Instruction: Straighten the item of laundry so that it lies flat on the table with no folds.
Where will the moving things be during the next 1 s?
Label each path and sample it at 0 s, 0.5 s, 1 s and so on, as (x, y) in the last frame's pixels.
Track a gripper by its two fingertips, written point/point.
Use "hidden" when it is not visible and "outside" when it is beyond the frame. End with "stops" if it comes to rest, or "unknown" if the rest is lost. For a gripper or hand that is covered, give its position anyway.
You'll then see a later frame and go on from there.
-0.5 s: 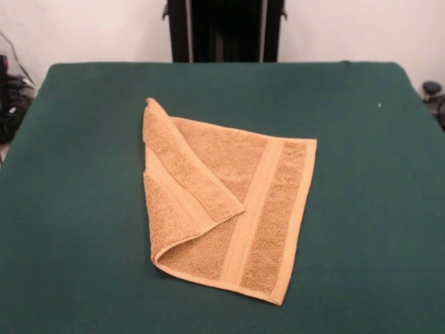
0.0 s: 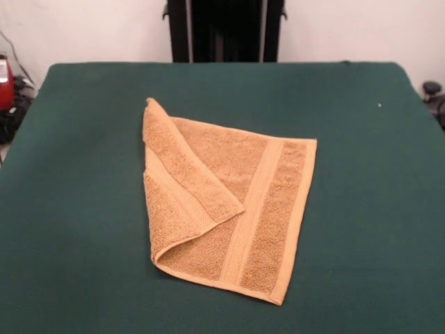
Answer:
gripper: outside outside (7, 156)/(7, 156)

